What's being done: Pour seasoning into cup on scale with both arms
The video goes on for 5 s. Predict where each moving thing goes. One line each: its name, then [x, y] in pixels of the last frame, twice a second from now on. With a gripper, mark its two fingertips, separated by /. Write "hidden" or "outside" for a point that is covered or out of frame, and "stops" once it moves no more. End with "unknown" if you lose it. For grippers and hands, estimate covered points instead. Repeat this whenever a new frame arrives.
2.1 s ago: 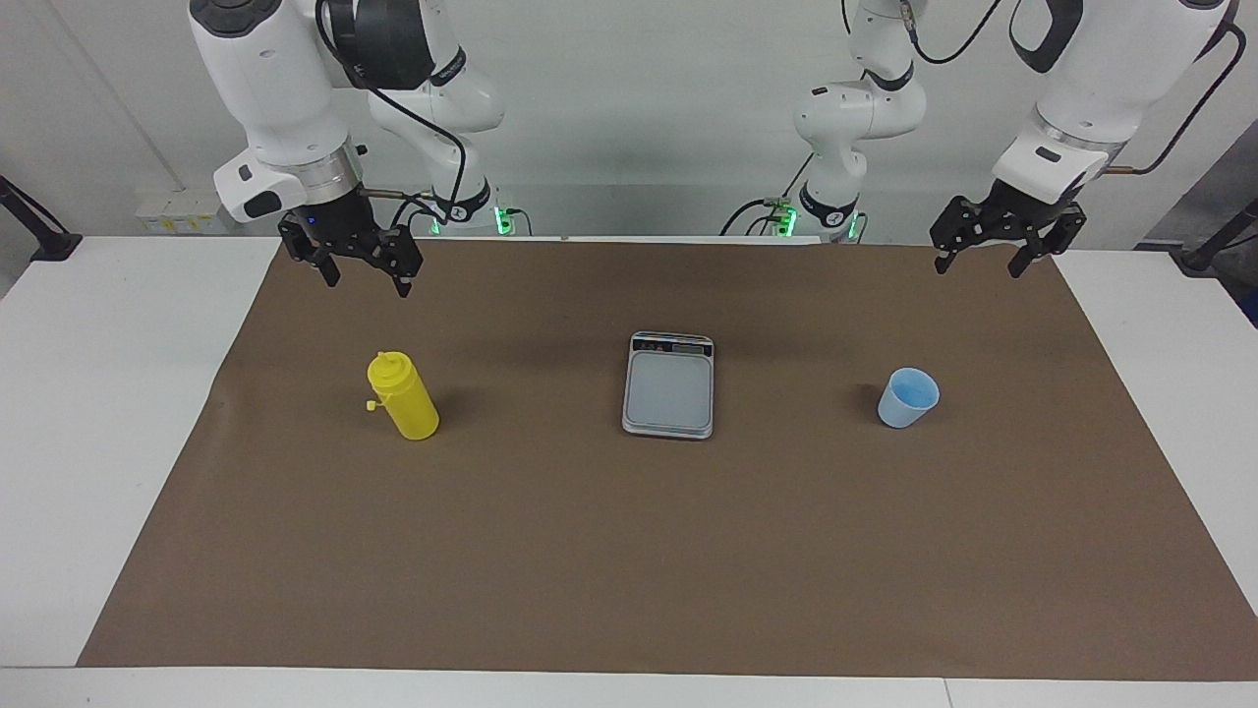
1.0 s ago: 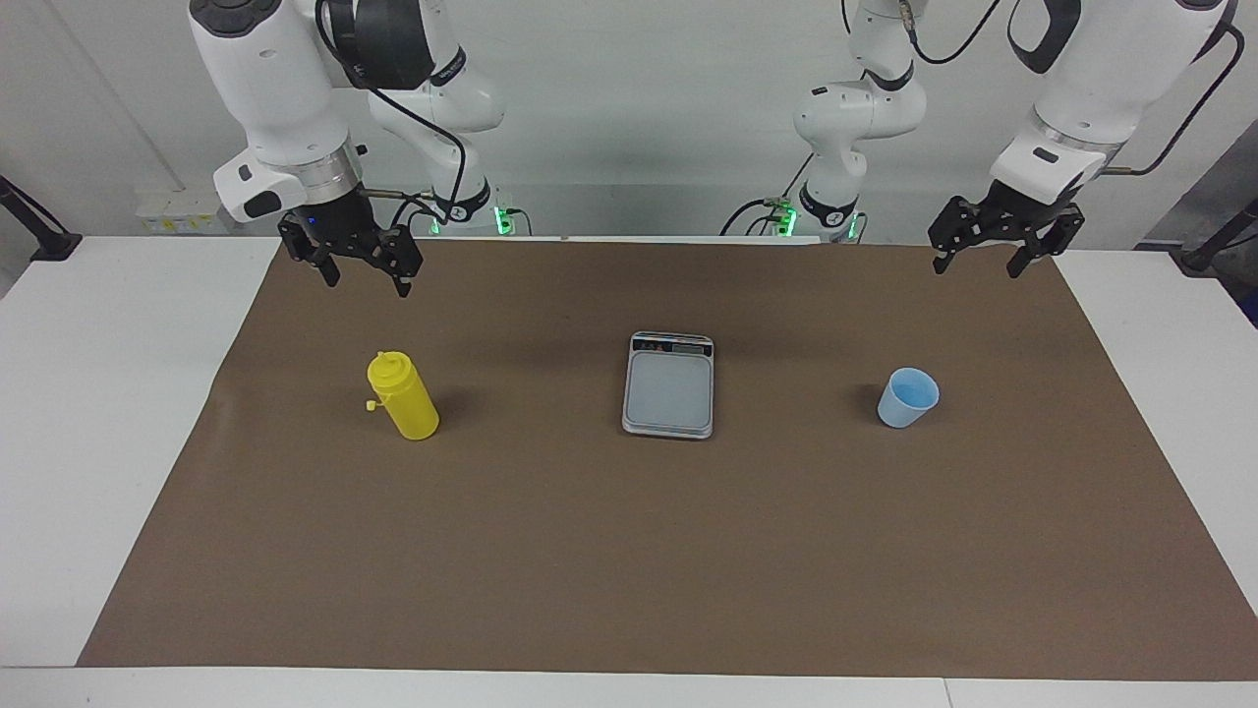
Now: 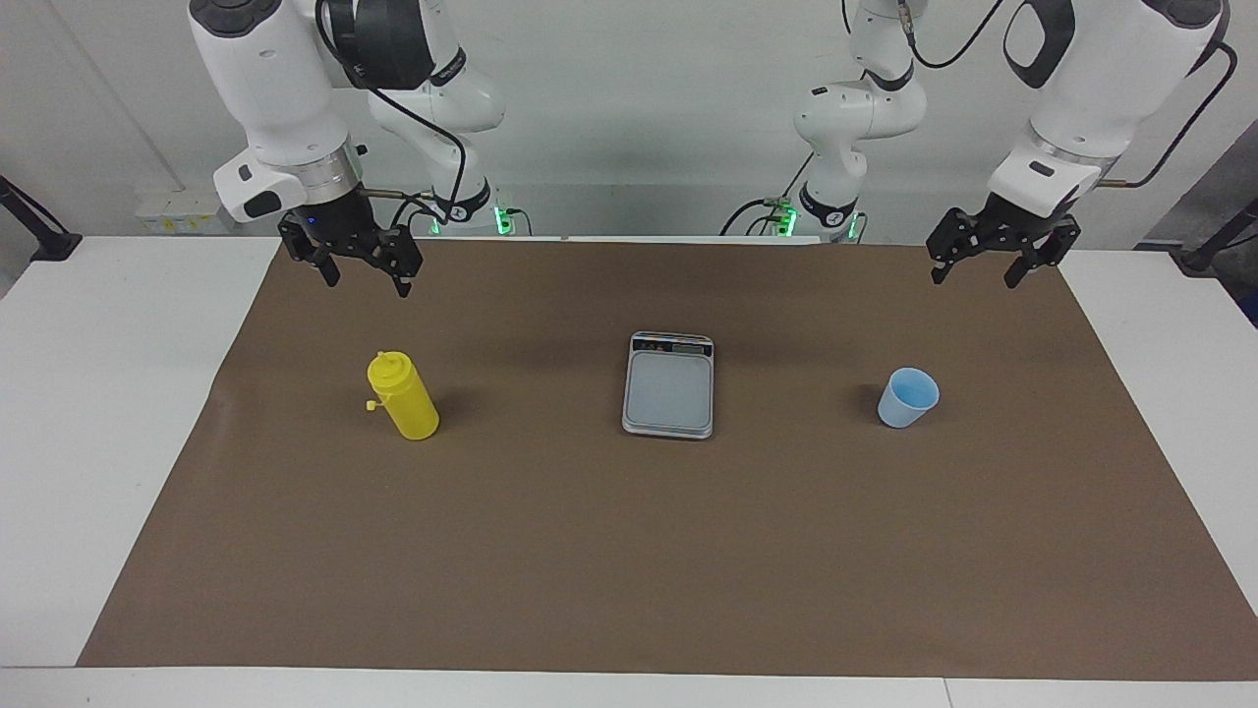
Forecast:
blue plastic cup: [908, 397] [908, 397] [908, 397] [908, 397] [909, 392] [914, 379] [738, 347] [684, 354] [675, 370] stops
robot's left gripper: [934, 343]/[994, 341] [930, 381]/[982, 375] [913, 388]/[960, 378] [918, 397]/[936, 393] [941, 393]/[942, 392] [903, 367]/[906, 367] [750, 345]/[753, 345] [699, 361]/[701, 361] [696, 376]/[698, 376] [698, 379]/[700, 379] [682, 380]/[711, 379]

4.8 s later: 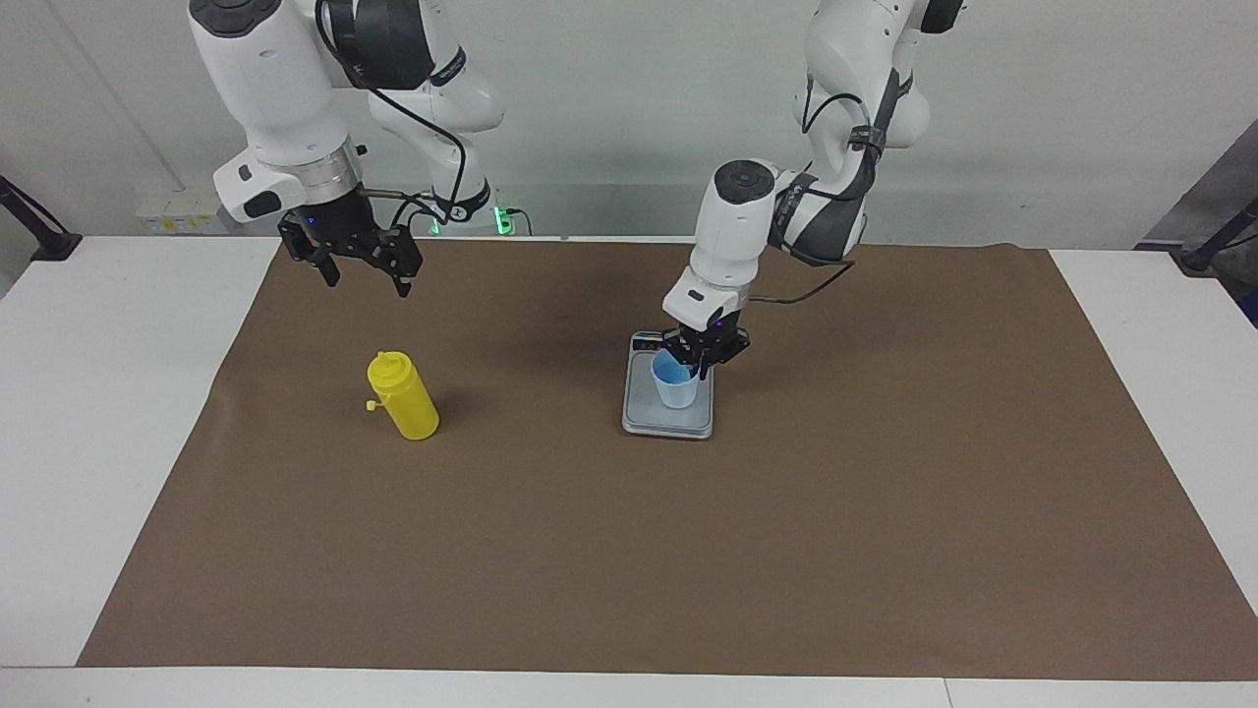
yellow squeeze bottle: [403, 395] [403, 395] [403, 395] [403, 395] [403, 395] [403, 395] [403, 395] [405, 393] [439, 397] [515, 406] [566, 416]
robot's left gripper: [693, 380]/[701, 380] [679, 372]/[731, 368] [760, 344]/[822, 340] [875, 312]/[943, 312] [934, 300]/[1001, 303] [946, 269]/[1017, 273] stops
robot's right gripper: [337, 281]/[403, 291] [337, 281]/[403, 291] [334, 279]/[399, 290] [311, 291]/[355, 317] [283, 324]/[302, 364] [310, 370]/[317, 416] [347, 386]/[352, 434] [396, 368]/[399, 415] [437, 375]/[441, 407] [524, 387]/[526, 419] [574, 405]/[580, 429]

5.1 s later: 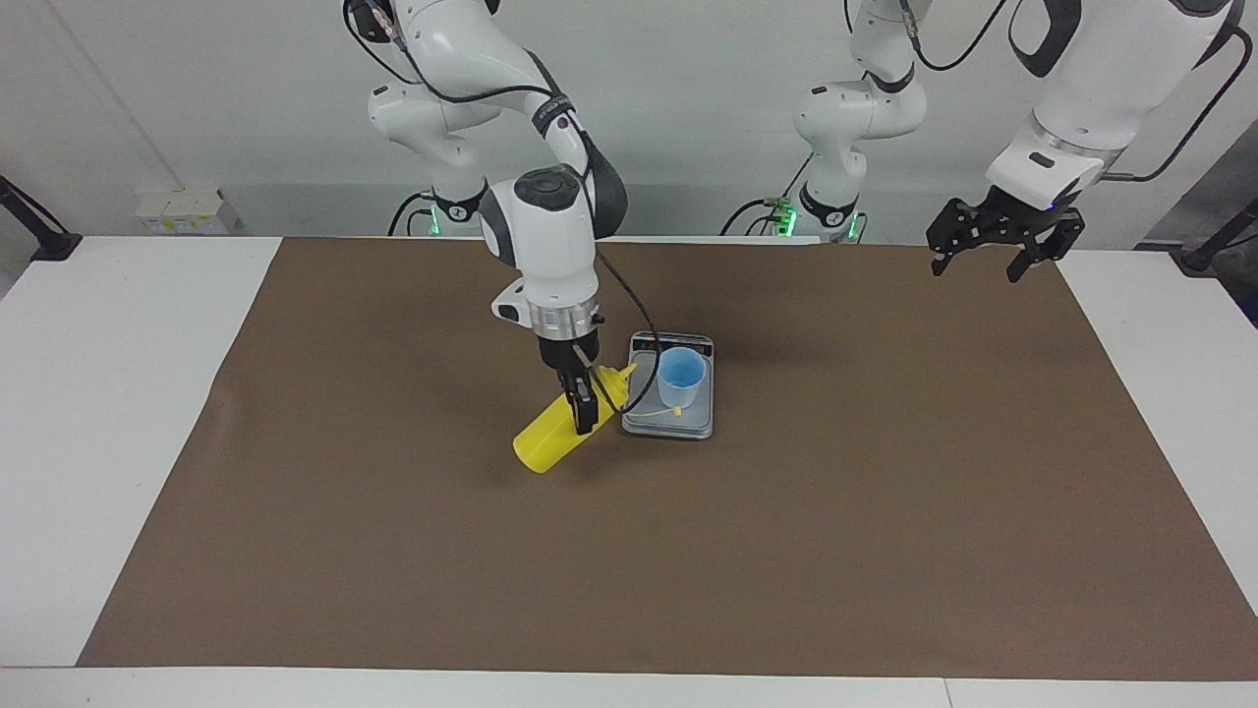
yellow squeeze bottle: [572, 419] [601, 427] [621, 419] [666, 401] [666, 409] [662, 409] [638, 404] [608, 398] [568, 394] [517, 395] [448, 386]
robot's right gripper: [573, 410]/[582, 432] [591, 424]/[616, 437] [616, 418]/[649, 425] [654, 402]/[688, 407] [653, 413]/[688, 418] [648, 414]/[683, 419] [635, 406]/[665, 414] [609, 389]/[624, 404] [575, 384]/[580, 407] [512, 383]/[511, 411] [456, 375]/[451, 403]

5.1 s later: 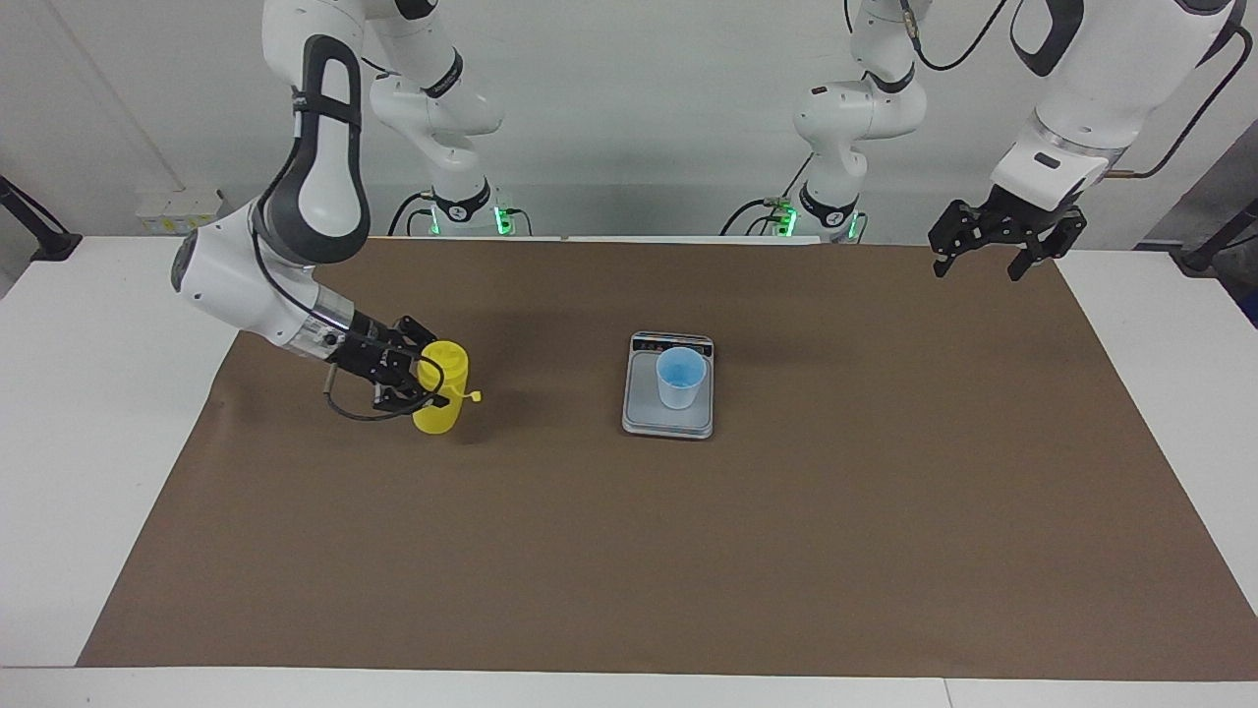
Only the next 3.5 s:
yellow squeeze bottle: [440, 385] [411, 384] [401, 389] stops
robot's right gripper: [449, 375]/[443, 403] [424, 368]/[416, 399] [364, 348]/[352, 392] [305, 328]/[330, 358] [337, 305]/[391, 320] [348, 285]/[412, 296] [339, 272]/[404, 283] [331, 270]/[396, 282]

